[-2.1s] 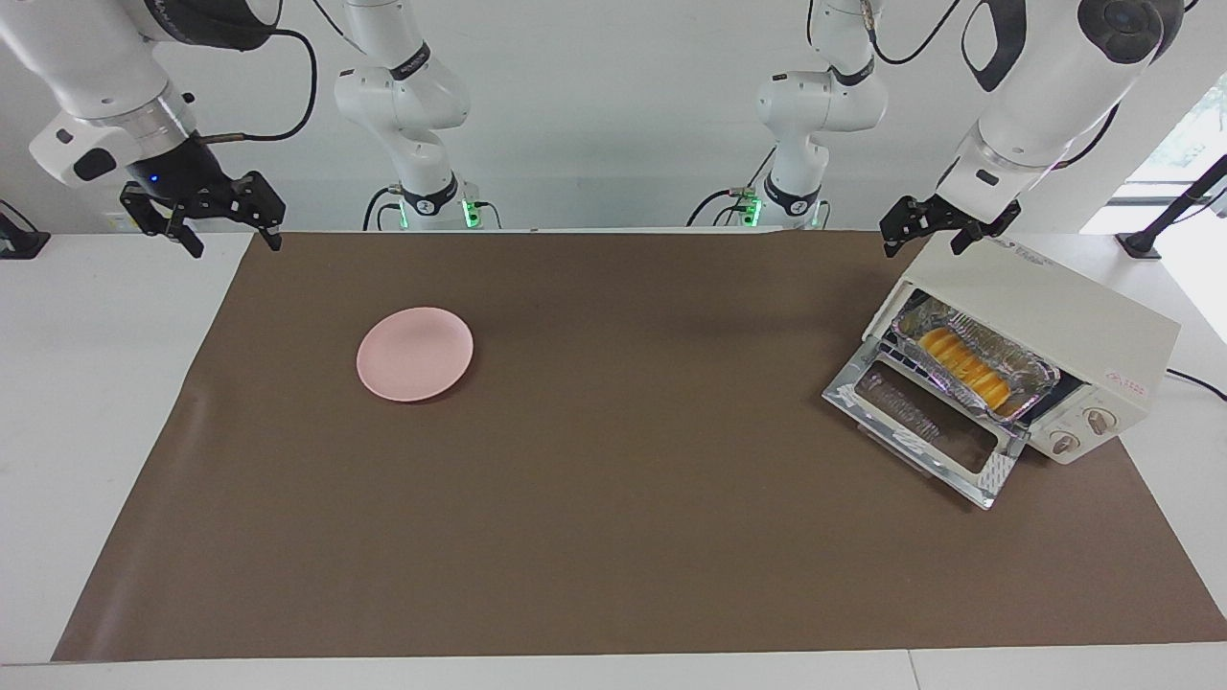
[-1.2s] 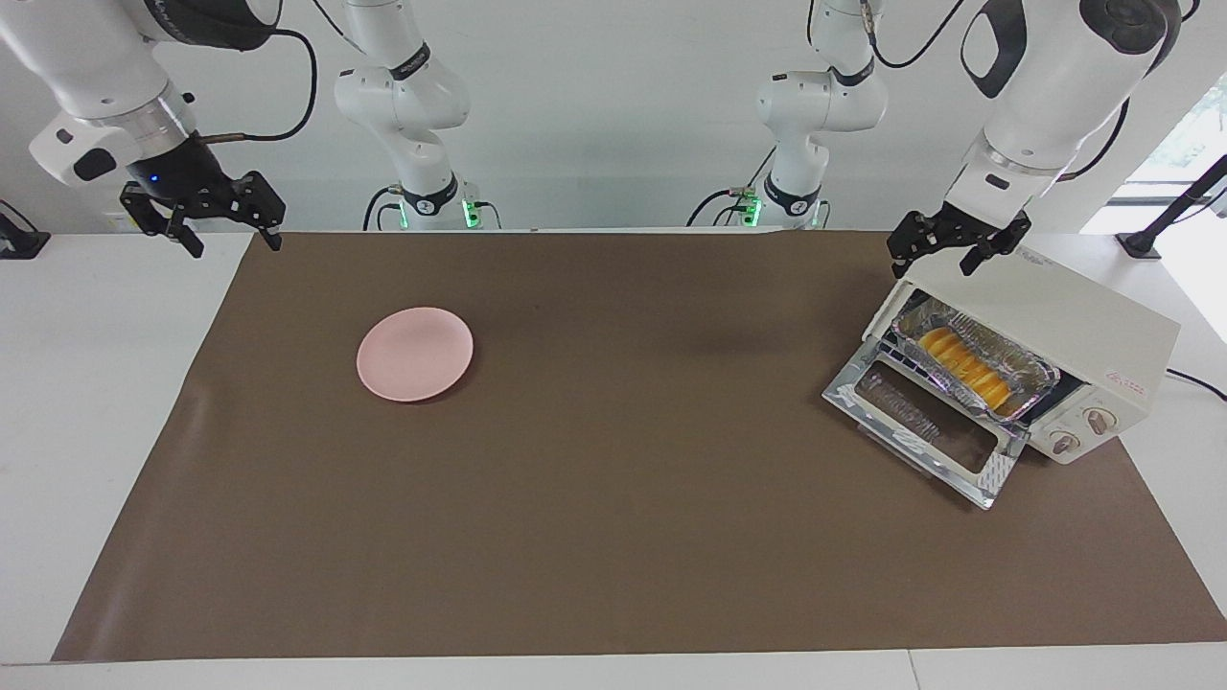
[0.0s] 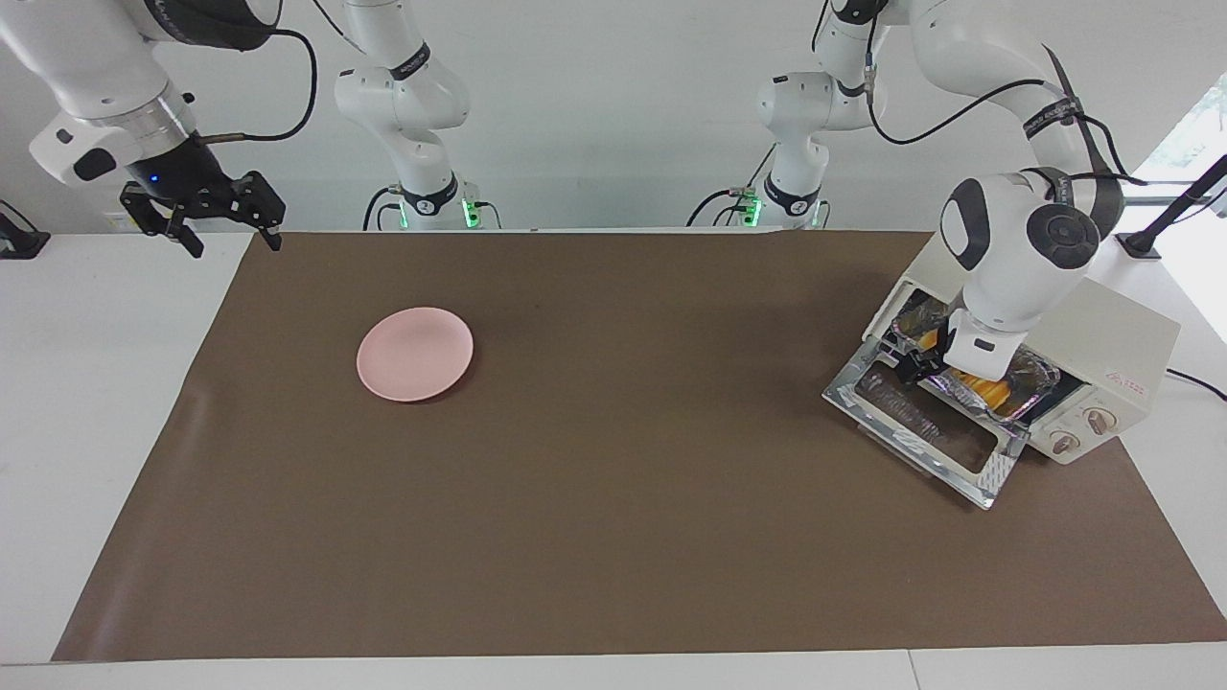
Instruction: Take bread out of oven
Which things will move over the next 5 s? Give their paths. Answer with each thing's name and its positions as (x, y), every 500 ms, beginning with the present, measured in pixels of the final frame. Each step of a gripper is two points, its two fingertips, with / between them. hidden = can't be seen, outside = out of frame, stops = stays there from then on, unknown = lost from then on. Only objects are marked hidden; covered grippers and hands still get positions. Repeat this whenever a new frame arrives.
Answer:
yellow ridged bread: (964, 368) (964, 369) (959, 381) (944, 388) (854, 402) (686, 385) (591, 375) (587, 384) stops
aluminium foil tray: (974, 358) (974, 359) (970, 370) (957, 379) (869, 390) (702, 378) (604, 367) (599, 374) stops
robot's left gripper: (910, 385)/(961, 369) (904, 391)/(954, 375) (911, 388)/(935, 380) (920, 386)/(920, 386) (833, 405)/(834, 405) (639, 376)/(640, 376) (561, 374)/(562, 374) (556, 388)/(571, 386) (641, 365)/(699, 347) (880, 309)/(937, 294) (862, 261)/(920, 253)
robot's right gripper: (202, 252)/(274, 245) (202, 252)/(274, 245) (202, 252)/(274, 245) (202, 252)/(274, 245) (201, 252)/(274, 245) (197, 251)/(270, 245) (199, 250)/(271, 244) (210, 252)/(283, 245) (257, 259)/(329, 253) (391, 330)/(455, 323) (488, 400)/(545, 397)

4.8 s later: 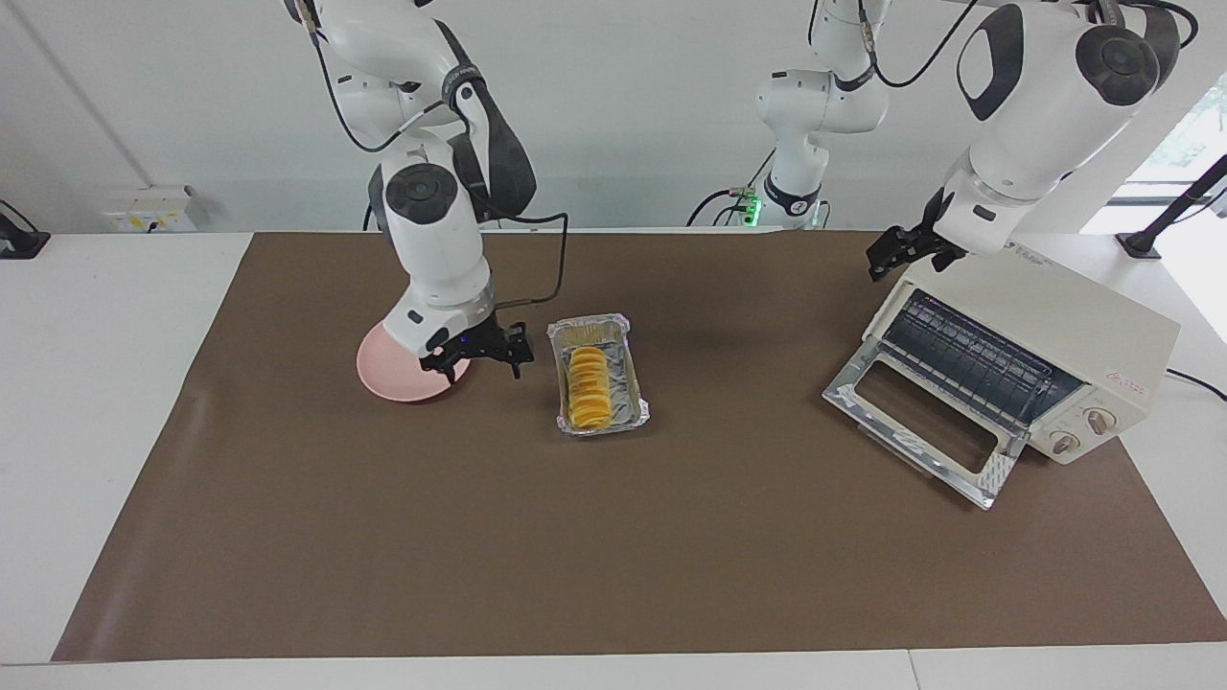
yellow ridged bread: (589, 387) (589, 387) (589, 387) (580, 389) (571, 392) (521, 407) (462, 451) (422, 482) (410, 493) stops
aluminium foil tray: (596, 374) (596, 374) (596, 374) (589, 376) (581, 378) (530, 391) (468, 438) (425, 471) (412, 481) stops
robot's left gripper: (879, 276)/(936, 266) (868, 262)/(926, 255) (866, 263)/(925, 257) (868, 257)/(927, 251) (869, 254)/(928, 248) stops
robot's right gripper: (454, 379)/(514, 374) (514, 409)/(568, 405) (525, 412)/(576, 405) (552, 411)/(567, 408) (557, 410)/(558, 410) (481, 426)/(483, 426) (408, 476)/(409, 476) (378, 509)/(379, 508) (369, 518)/(375, 517) (347, 493)/(401, 486) (390, 499)/(450, 493)

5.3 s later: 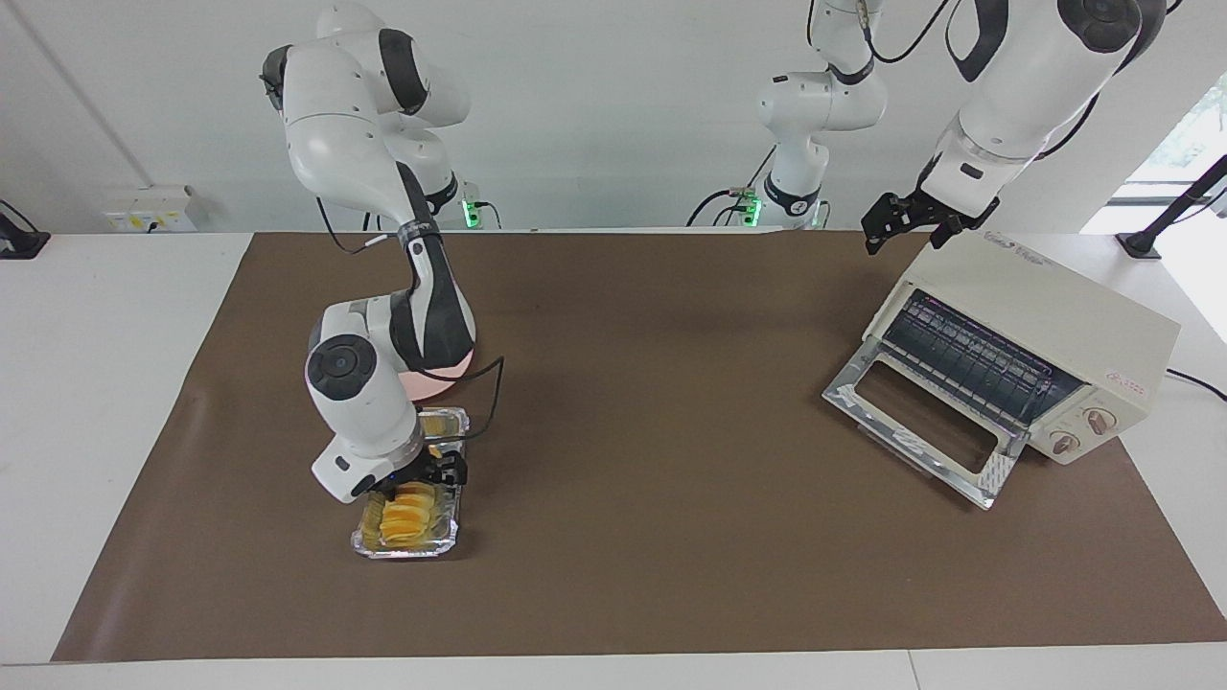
yellow ridged bread: (410, 493) (419, 491) (410, 481) (405, 423) (407, 359) (419, 335) (426, 341) stops
robot's right gripper: (393, 495)/(450, 490) (414, 496)/(427, 495) (405, 485)/(410, 485) (393, 433)/(398, 433) (405, 352)/(410, 352) (418, 330)/(422, 330) (425, 342)/(429, 342) (416, 348)/(433, 347) (382, 337)/(438, 334) (294, 296)/(362, 289) (239, 227)/(312, 218)

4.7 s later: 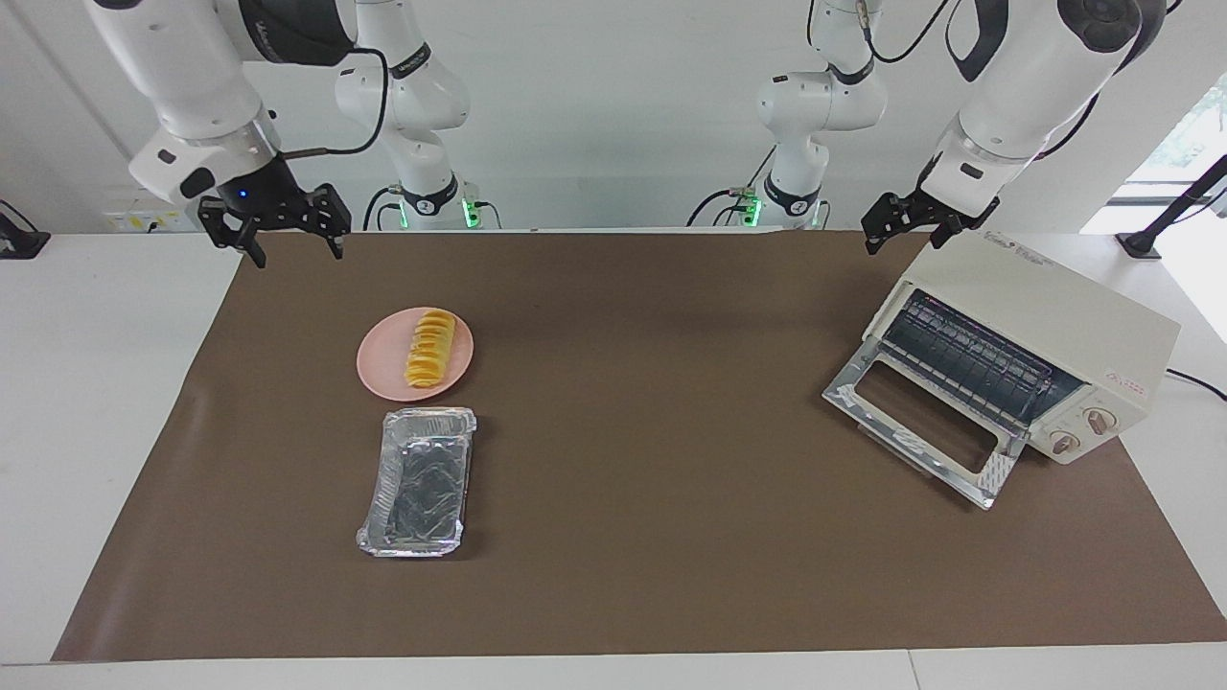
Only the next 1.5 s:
robot's right gripper: (266, 263)/(338, 256) (244, 228)/(316, 218) (248, 239)/(320, 230) (239, 237)/(310, 229)

